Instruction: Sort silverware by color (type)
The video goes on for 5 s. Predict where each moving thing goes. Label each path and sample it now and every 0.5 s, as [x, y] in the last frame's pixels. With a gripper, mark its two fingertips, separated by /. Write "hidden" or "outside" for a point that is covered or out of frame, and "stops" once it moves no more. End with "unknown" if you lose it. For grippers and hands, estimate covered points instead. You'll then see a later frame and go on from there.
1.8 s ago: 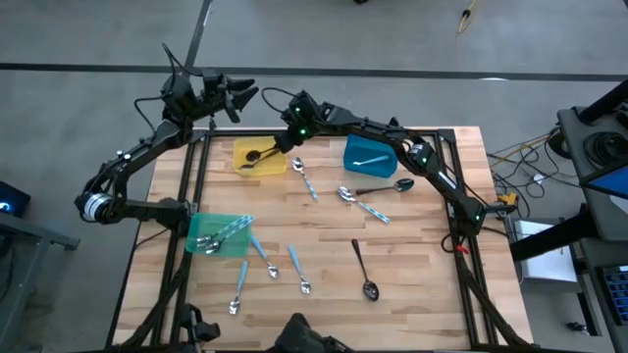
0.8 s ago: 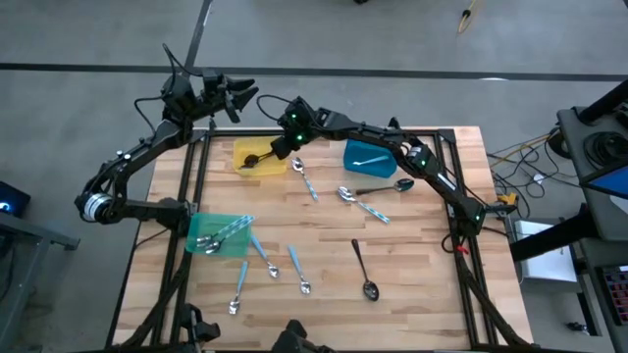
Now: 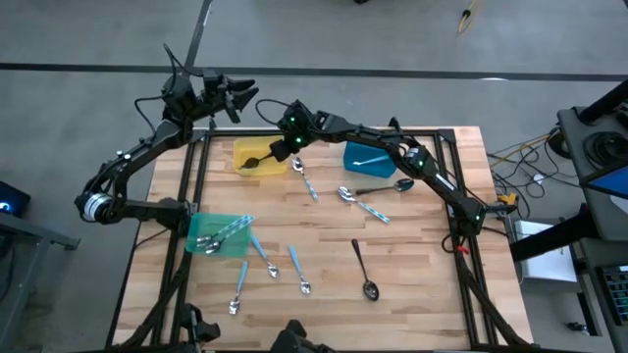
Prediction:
robot's left gripper: [255, 83]/[259, 89] [255, 83]/[259, 89] [255, 83]/[259, 89] [255, 83]/[259, 89] [255, 82]/[259, 89] [255, 82]/[259, 89] [255, 82]/[258, 89] [258, 89]/[261, 95] [279, 116]/[280, 122] [287, 131]/[287, 138] [270, 142]/[271, 150]
robot's right gripper: [273, 153]/[273, 153] [273, 153]/[273, 153] [272, 152]/[273, 152] [270, 153]/[273, 151] [270, 150]/[274, 148] [269, 145]/[274, 142] [270, 143]/[275, 140] [276, 148]/[280, 144] [298, 162]/[301, 157] [309, 187]/[311, 181] [314, 200]/[316, 193]

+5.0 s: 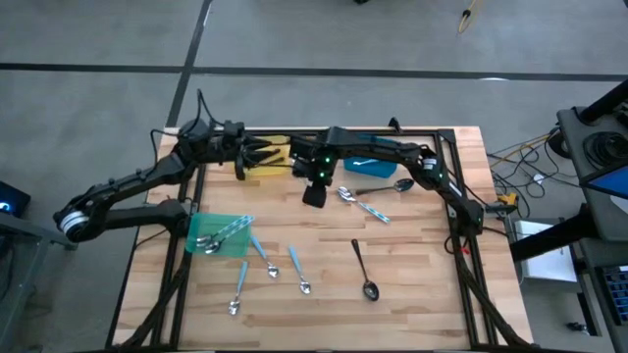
robot's left gripper: [270, 142]/[271, 150] [270, 145]/[271, 152] [279, 152]/[280, 160] [291, 152]/[292, 160] [294, 151]/[294, 160] [296, 151]/[297, 161] [298, 151]/[300, 161] [280, 155]/[281, 165] [277, 170]/[278, 181] [282, 189]/[283, 200] [284, 203]/[284, 214]
robot's right gripper: [314, 200]/[316, 193] [317, 206]/[318, 199] [323, 208]/[324, 201] [335, 212]/[336, 205] [332, 207]/[333, 200] [327, 206]/[327, 199] [311, 197]/[312, 190] [332, 194]/[333, 187] [352, 204]/[355, 198] [363, 219]/[367, 214] [369, 217]/[373, 211]

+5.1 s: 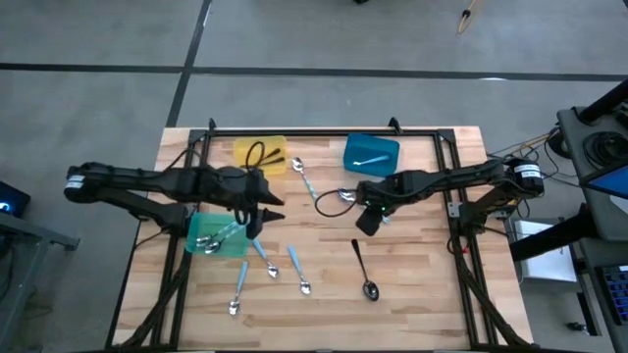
spoon with plain light blue handle: [299, 271] [299, 271] [299, 271] [299, 271] [299, 271] [306, 259] [302, 221] [298, 187] stops
robot's left gripper: [284, 205]/[284, 216] [290, 233]/[289, 244] [299, 245]/[296, 256] [296, 257]/[292, 267] [298, 255]/[294, 264] [298, 252]/[297, 253] [296, 221]/[296, 222] [291, 182]/[291, 184] [297, 187]/[298, 189] stops
robot's right gripper: [366, 217]/[370, 211] [364, 226]/[368, 220] [364, 228]/[368, 221] [365, 228]/[367, 221] [364, 228]/[367, 221] [364, 225]/[366, 218] [353, 219]/[357, 212] [321, 193]/[324, 185] [312, 181]/[316, 173] [311, 184]/[316, 177] [310, 187]/[315, 179]

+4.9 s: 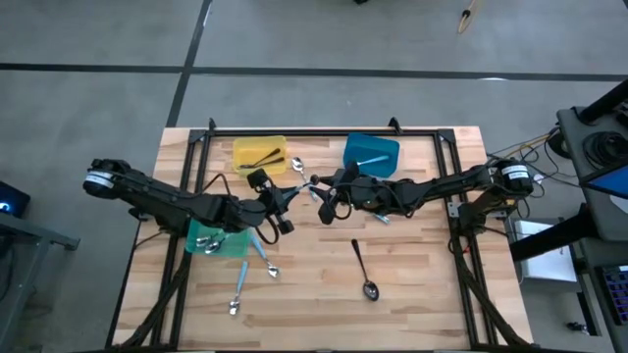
spoon with plain light blue handle: [301, 186] [297, 179] [300, 179] [301, 179] [302, 180] [312, 199] [320, 214] [320, 215] [315, 212] [306, 199] [296, 184]
robot's left gripper: [297, 189]/[298, 190] [291, 181]/[292, 182] [294, 180]/[295, 181] [296, 180]/[297, 181] [296, 180]/[298, 181] [305, 192]/[310, 201] [311, 215]/[312, 228] [312, 214]/[314, 226] [317, 211]/[319, 220] [312, 199]/[313, 201] [299, 178]/[300, 179]
robot's right gripper: [310, 186]/[315, 179] [303, 187]/[310, 176] [306, 174]/[314, 164] [304, 169]/[311, 161] [305, 167]/[305, 167] [308, 194]/[308, 194] [314, 211]/[314, 211] [306, 208]/[306, 207] [302, 205]/[302, 205] [300, 200]/[301, 196] [300, 181]/[305, 169]

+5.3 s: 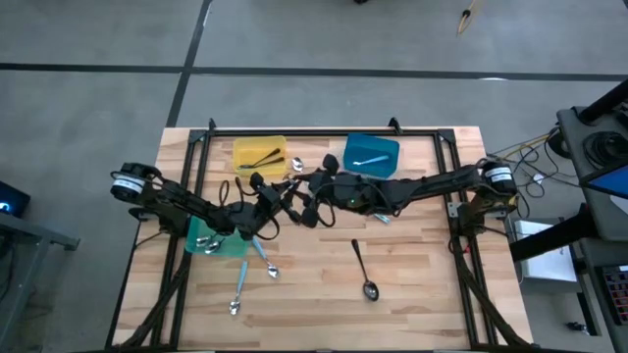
spoon with plain light blue handle: [291, 179] [291, 178] [291, 177] [299, 176] [309, 173] hidden hidden hidden [366, 148] [367, 150] [368, 154]
robot's left gripper: [299, 178]/[300, 179] [299, 178]/[300, 179] [298, 178]/[301, 181] [296, 176]/[305, 185] [291, 176]/[298, 187] [269, 163]/[276, 174] [250, 144]/[258, 155] [235, 129]/[244, 139] [220, 123]/[230, 132] stops
robot's right gripper: [289, 186]/[294, 176] [289, 179]/[290, 176] [289, 179]/[290, 178] [295, 177]/[296, 176] [316, 169]/[317, 168] [340, 159]/[340, 158] [366, 141]/[366, 140] [369, 144]/[369, 144] [371, 149]/[371, 148] [369, 152]/[369, 151] [368, 155]/[368, 154]

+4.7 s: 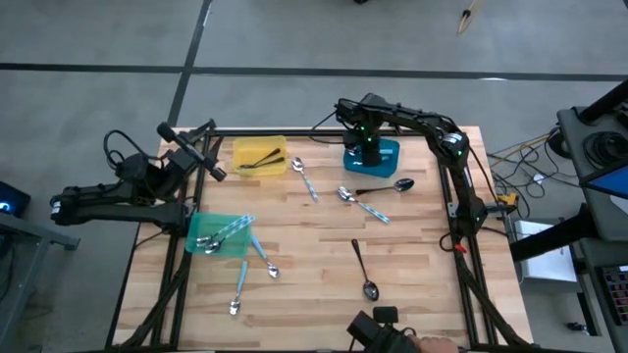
robot's left gripper: [215, 122]/[226, 132] [215, 122]/[226, 132] [216, 122]/[226, 132] [216, 122]/[227, 132] [220, 125]/[230, 135] [235, 137]/[243, 146] [259, 152]/[265, 161] [266, 159]/[272, 168] [265, 154]/[272, 164] stops
robot's right gripper: [369, 153]/[369, 153] [368, 157]/[368, 157] [368, 160]/[368, 159] [368, 161]/[368, 157] [368, 154]/[368, 149] [360, 141]/[361, 138] [340, 153]/[341, 150] [316, 166]/[318, 164] [302, 178]/[304, 176] stops

